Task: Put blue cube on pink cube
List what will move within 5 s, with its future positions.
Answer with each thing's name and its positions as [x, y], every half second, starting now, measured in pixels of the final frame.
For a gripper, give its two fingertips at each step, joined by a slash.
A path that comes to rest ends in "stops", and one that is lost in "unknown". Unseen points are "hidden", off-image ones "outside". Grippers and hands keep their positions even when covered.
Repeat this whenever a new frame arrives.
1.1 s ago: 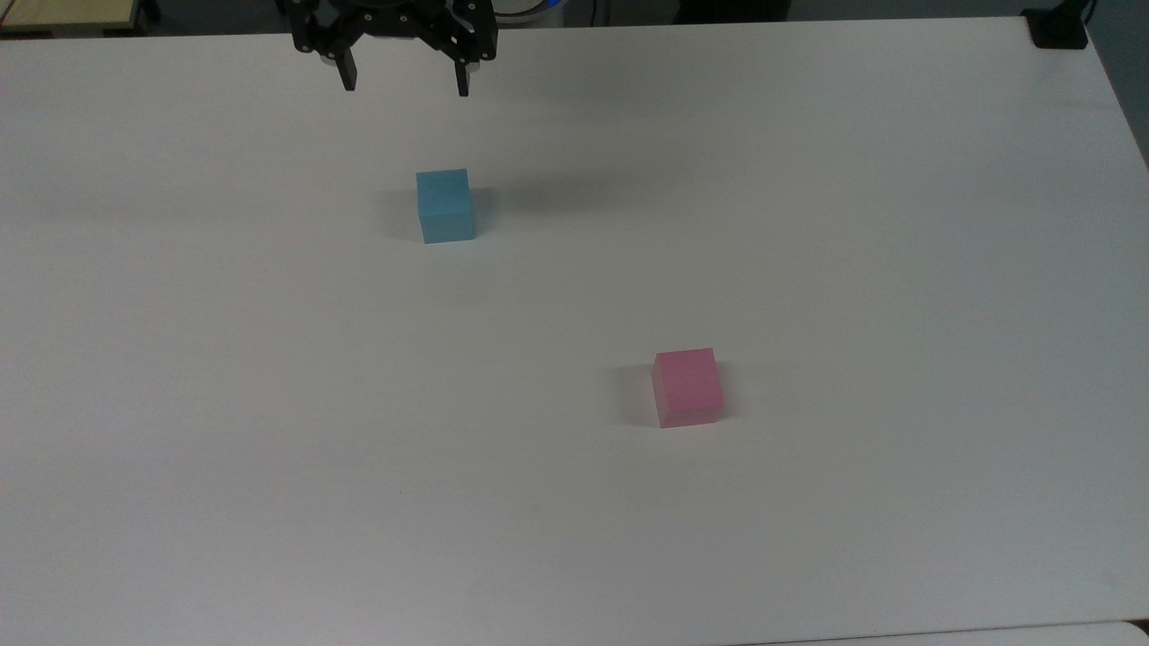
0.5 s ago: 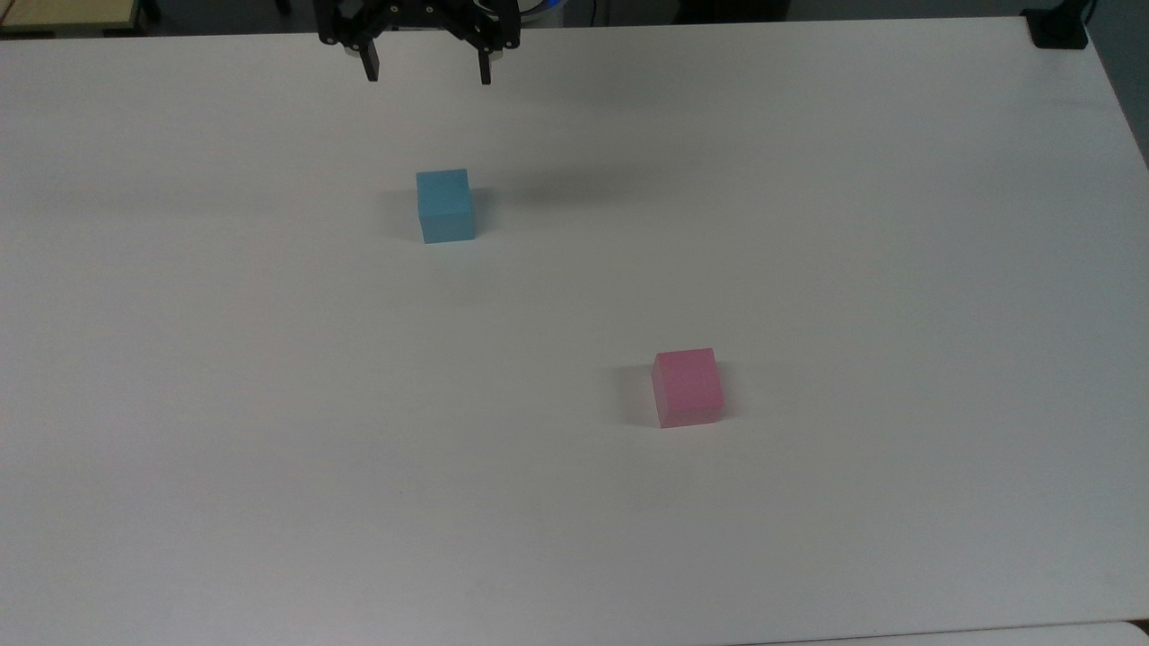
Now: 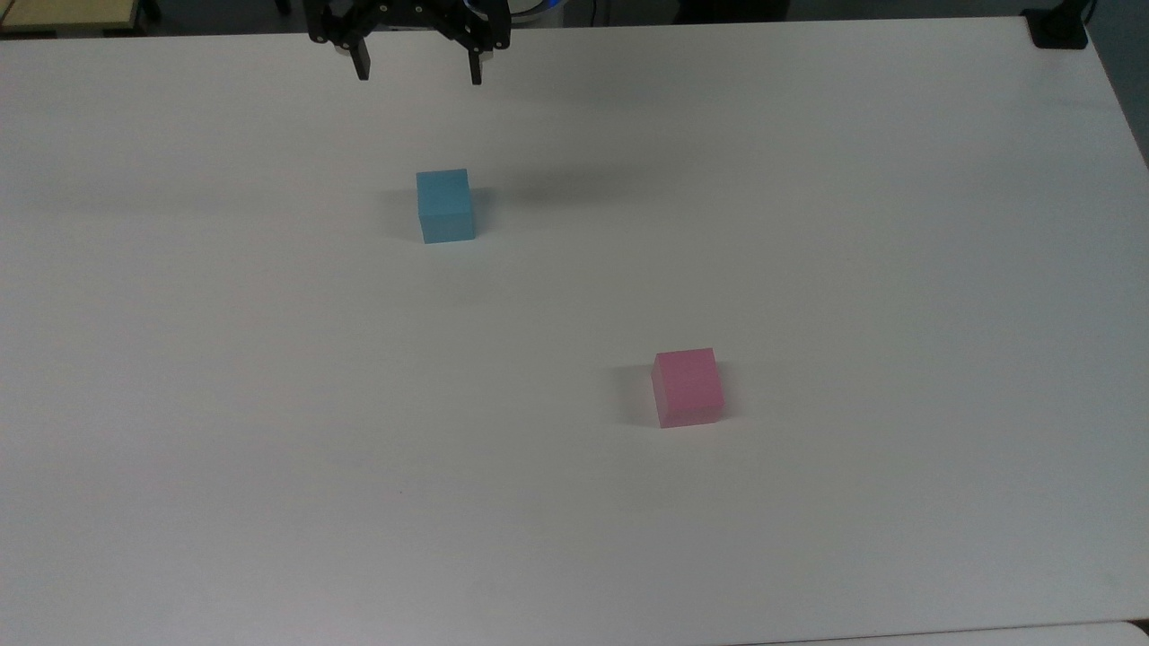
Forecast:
blue cube: [445, 206] [445, 206] [445, 206] [445, 206] [445, 206] [445, 206] [445, 206] [445, 206] [445, 206] [448, 204] [419, 137]
gripper: [369, 68]/[473, 73] [367, 62]/[472, 67] [381, 37]/[489, 40] [378, 31]/[484, 35] [383, 32]/[489, 35] [411, 57]/[513, 54] [438, 126]/[526, 119] [430, 160]/[508, 153] [404, 187]/[479, 182] [421, 210]/[471, 206] [397, 124]/[452, 122]

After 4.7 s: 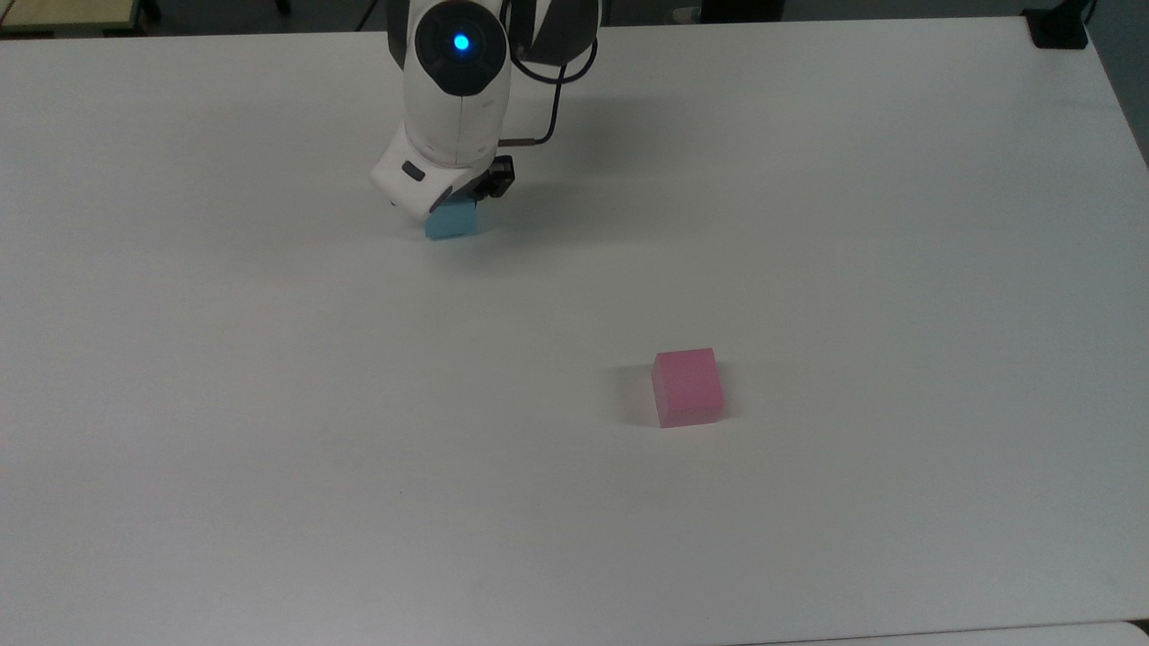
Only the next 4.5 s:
blue cube: [449, 203] [404, 102] [475, 132] [584, 214] [656, 277] [677, 319] [689, 349] [695, 359] stops
gripper: [420, 201]/[466, 198] [374, 93]/[432, 91] [442, 129]/[501, 125] [581, 231]/[641, 230] [625, 282]/[684, 285] [650, 316]/[706, 319] [657, 350]/[709, 352] [653, 352]/[737, 358] [613, 273]/[707, 284] [461, 54]/[566, 59]

